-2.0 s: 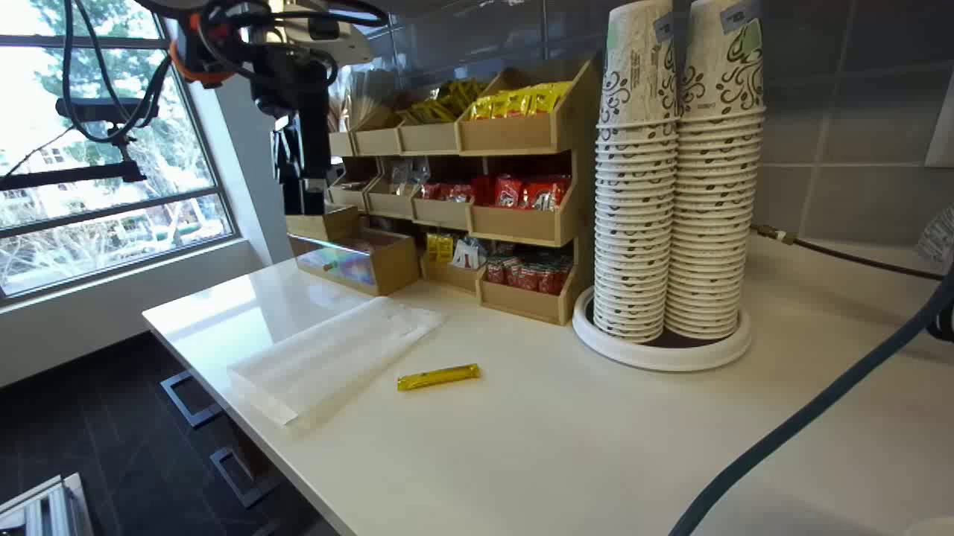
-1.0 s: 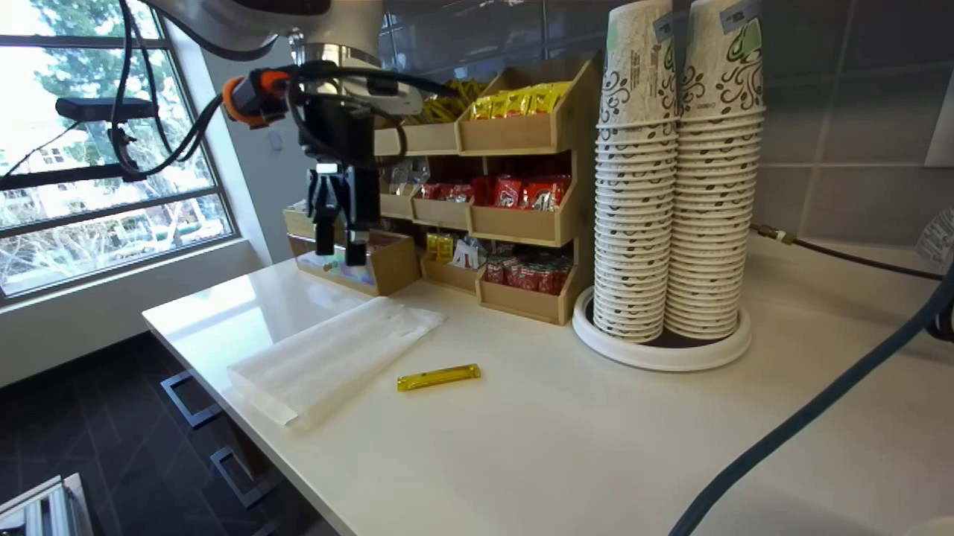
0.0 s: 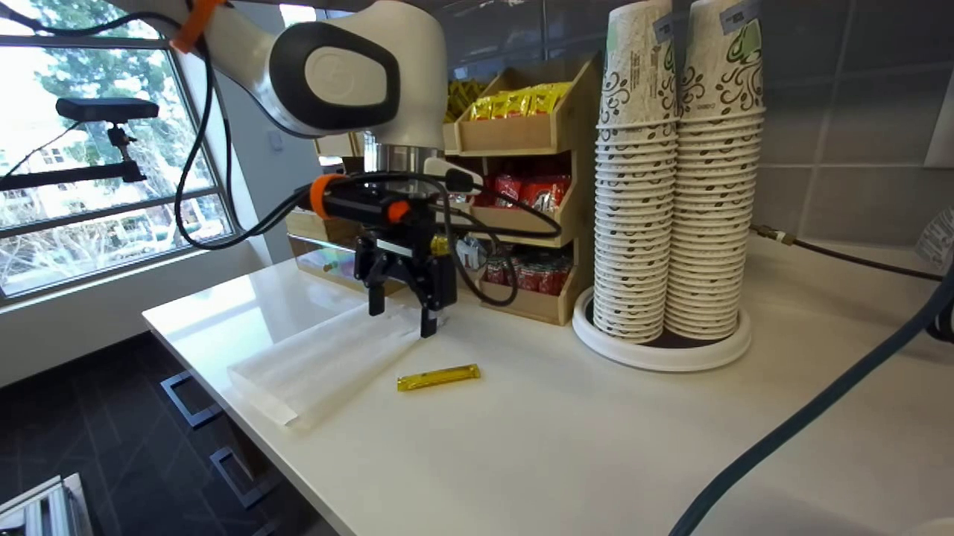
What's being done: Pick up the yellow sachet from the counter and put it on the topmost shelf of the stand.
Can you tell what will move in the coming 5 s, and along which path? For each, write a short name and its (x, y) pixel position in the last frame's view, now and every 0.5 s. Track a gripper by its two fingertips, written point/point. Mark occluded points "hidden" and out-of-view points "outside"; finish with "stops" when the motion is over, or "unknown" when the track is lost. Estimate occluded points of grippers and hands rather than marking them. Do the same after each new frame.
gripper: (427, 337)/(379, 318) (437, 342)/(389, 324) (448, 357)/(398, 340) (458, 357)/(407, 341) (454, 357)/(405, 340) (449, 359)/(400, 341) (450, 360)/(402, 342) (474, 374)/(425, 351) (478, 382)/(432, 358) (474, 383)/(450, 370) (467, 375)/(465, 373)

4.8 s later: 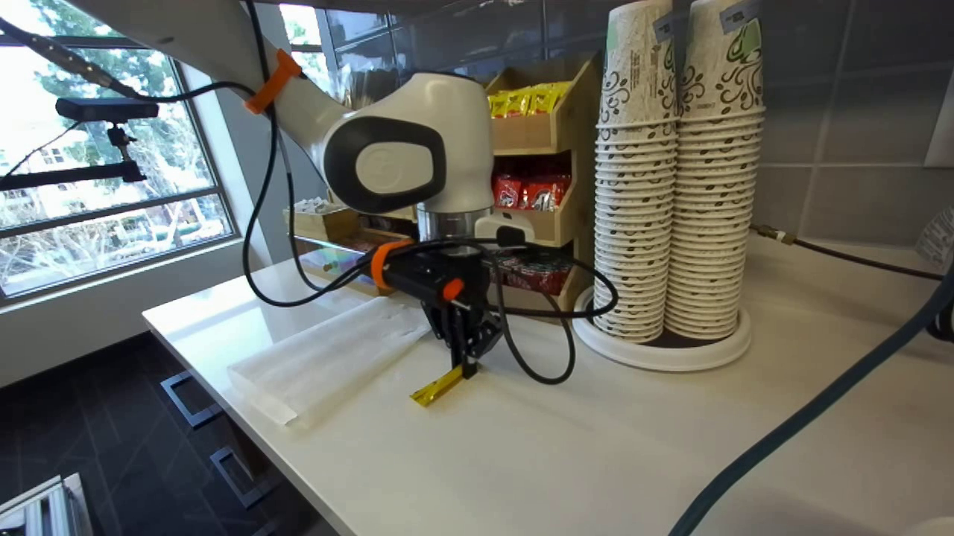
yellow sachet: (443, 383) (453, 375) (460, 323) (452, 286) (450, 254) (442, 189) (426, 138) (408, 109) (403, 102) (409, 102) (420, 104)
gripper: (470, 378)/(461, 373) (473, 369)/(471, 368) (480, 316)/(479, 316) (464, 257)/(463, 257) (464, 250)/(462, 250) (449, 168)/(447, 168) (429, 112)/(427, 112) (406, 82)/(405, 82) (380, 64)/(378, 63) (382, 57)/(381, 57) (397, 67)/(396, 67)

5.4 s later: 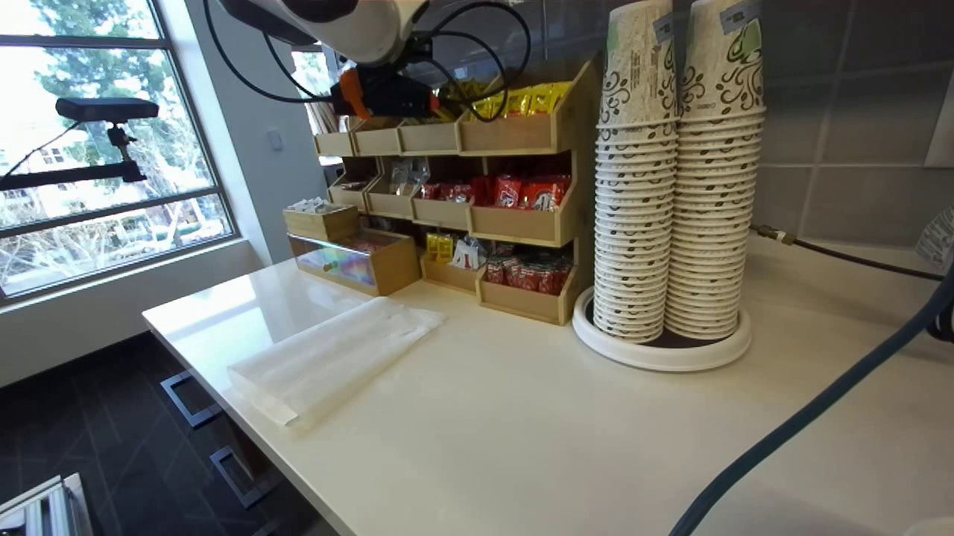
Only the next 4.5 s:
gripper: (404, 66)/(402, 66) (405, 81)/(404, 81) (406, 89)/(404, 89) (418, 91)/(394, 90) (431, 102)/(384, 103) (428, 89)/(381, 95) (417, 75)/(367, 83) (401, 78)/(349, 81) (375, 80)/(319, 80) (379, 89)/(322, 89)

